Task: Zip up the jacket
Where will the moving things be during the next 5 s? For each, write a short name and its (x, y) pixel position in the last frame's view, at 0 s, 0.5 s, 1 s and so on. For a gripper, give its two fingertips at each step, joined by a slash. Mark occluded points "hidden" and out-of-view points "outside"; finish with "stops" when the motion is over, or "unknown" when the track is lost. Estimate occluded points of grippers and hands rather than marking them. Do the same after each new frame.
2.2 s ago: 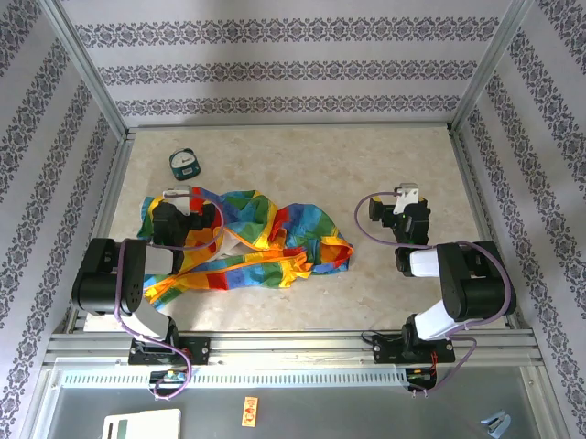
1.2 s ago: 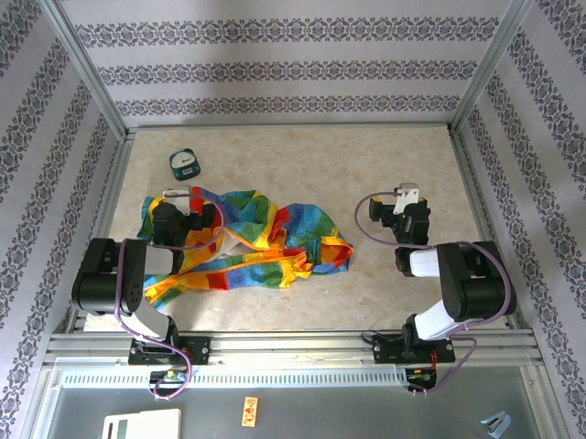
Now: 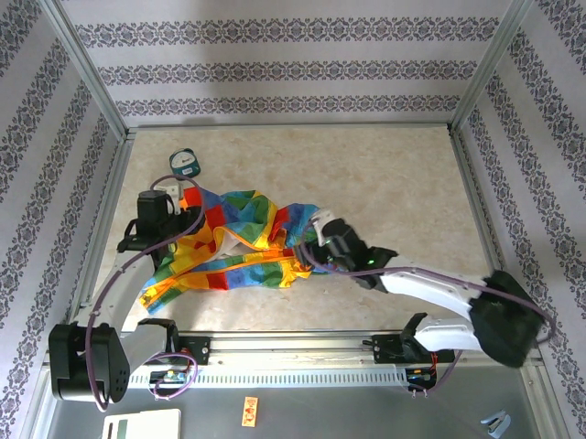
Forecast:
rainbow striped jacket: (236, 243) (234, 244) (249, 246) (273, 251) (275, 252) (278, 253) (289, 242) (292, 240) stops
robot's left gripper: (184, 213)/(200, 211) (213, 250)/(222, 248) (262, 262)/(269, 261) (277, 245)/(289, 246) (229, 264)/(241, 262) (234, 274)/(242, 272) (269, 275)/(277, 274) (279, 263)/(290, 261) (286, 260)/(298, 261) (315, 272)/(329, 275) (327, 272)/(340, 276)
robot's right gripper: (299, 243)/(323, 232) (274, 258)/(283, 254) (306, 226)/(315, 225) (316, 199)/(328, 198) (312, 233)/(325, 231) (294, 253)/(306, 250) (306, 199)/(317, 198) (320, 183)/(335, 180) (338, 218)/(353, 217) (335, 245)/(341, 245) (337, 248)/(339, 248)

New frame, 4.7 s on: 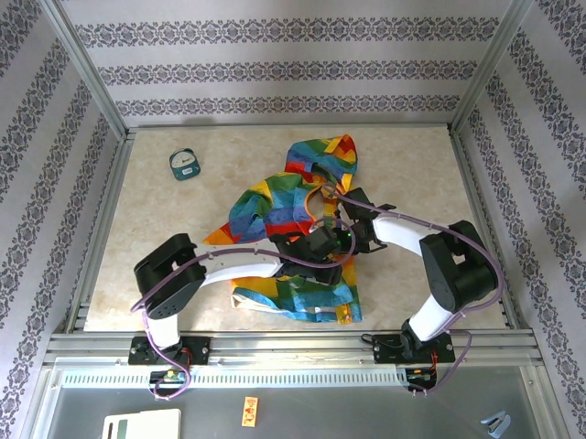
robot's left gripper: (320, 272)/(335, 276) (329, 275)/(329, 275) (275, 269)/(275, 269) (263, 279)/(263, 279) (269, 273)/(269, 273) (267, 278)/(267, 278) (262, 279)/(262, 279) (261, 279)/(261, 279) (260, 280)/(260, 280) (261, 280)/(261, 280) (264, 277)/(264, 277)
robot's right gripper: (334, 250)/(337, 250) (336, 247)/(338, 247) (336, 242)/(339, 242) (335, 239)/(343, 239) (339, 238)/(354, 238) (352, 266)/(371, 268) (359, 272)/(366, 272) (350, 255)/(351, 255) (293, 262)/(305, 260) (311, 277)/(324, 275) (285, 273)/(295, 274)

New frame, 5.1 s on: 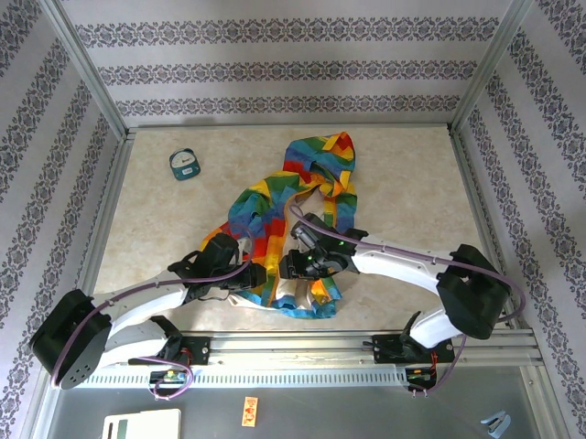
robot's left gripper: (262, 278)/(267, 277) (264, 282)/(273, 280) (276, 286)/(276, 286) (277, 273)/(277, 273) (280, 265)/(280, 265) (279, 265)/(279, 265) (272, 263)/(279, 259) (270, 266)/(278, 263) (273, 266)/(280, 263) (279, 273)/(287, 269) (278, 275)/(288, 270)
robot's right gripper: (282, 274)/(293, 275) (281, 278)/(289, 279) (290, 282)/(295, 283) (295, 270)/(304, 271) (283, 262)/(291, 265) (278, 257)/(282, 259) (280, 251)/(280, 251) (281, 245)/(281, 245) stops

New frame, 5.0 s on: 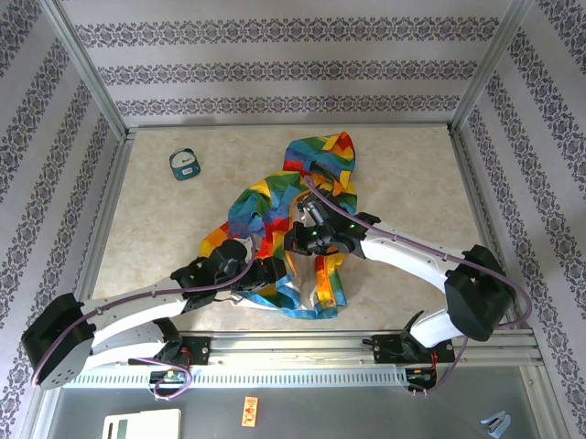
robot's left gripper: (278, 275)/(288, 270) (282, 273)/(282, 273) (277, 268)/(277, 268) (276, 263)/(276, 263) (278, 264)/(278, 264) (278, 264)/(278, 264) (276, 264)/(279, 262) (271, 263)/(274, 261) (276, 263)/(279, 261) stops
robot's right gripper: (285, 246)/(285, 246) (284, 249)/(285, 249) (285, 252)/(296, 256) (285, 260)/(293, 263) (279, 260)/(284, 262) (280, 261)/(280, 261) (281, 261)/(281, 261) (283, 260)/(283, 260) (281, 257)/(281, 257) (279, 254)/(279, 254) (277, 251)/(277, 251)

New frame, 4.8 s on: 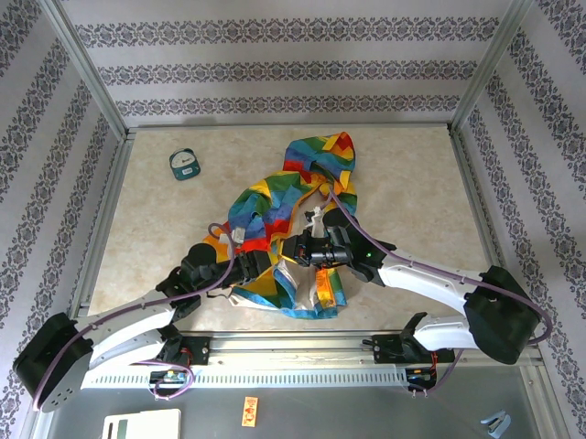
robot's left gripper: (275, 262)/(277, 259) (276, 259)/(276, 259) (272, 262)/(272, 262) (277, 270)/(277, 270) (280, 268)/(280, 268) (280, 267)/(280, 267) (278, 259)/(278, 259) (278, 247)/(278, 247) (282, 240)/(282, 240) (285, 239)/(285, 239) (279, 243)/(279, 243)
robot's right gripper: (278, 252)/(278, 252) (277, 251)/(279, 253) (318, 255)/(331, 258) (340, 291)/(356, 293) (328, 294)/(343, 295) (328, 292)/(330, 292) (317, 264)/(318, 264) (298, 244)/(298, 244) (288, 238)/(289, 238) stops

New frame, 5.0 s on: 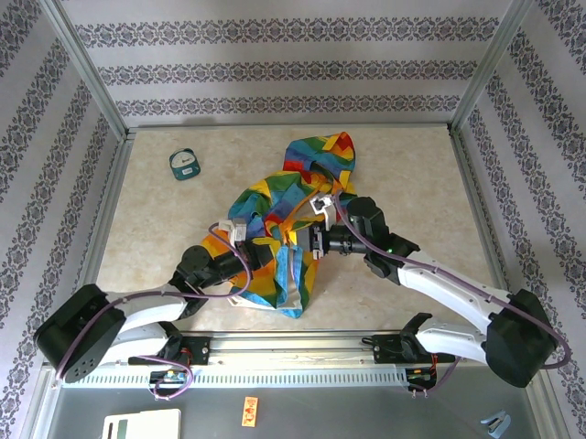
robot's left gripper: (279, 242)/(279, 242) (272, 241)/(272, 241) (273, 244)/(273, 244) (273, 246)/(273, 246) (273, 246)/(273, 246) (268, 242)/(268, 242) stops
robot's right gripper: (290, 235)/(290, 235) (289, 237)/(289, 237) (287, 239)/(287, 239) (282, 238)/(282, 238) (279, 238)/(279, 237) (279, 238)/(279, 238) (279, 237)/(279, 237) (282, 233)/(282, 233) (281, 235)/(281, 235) stops

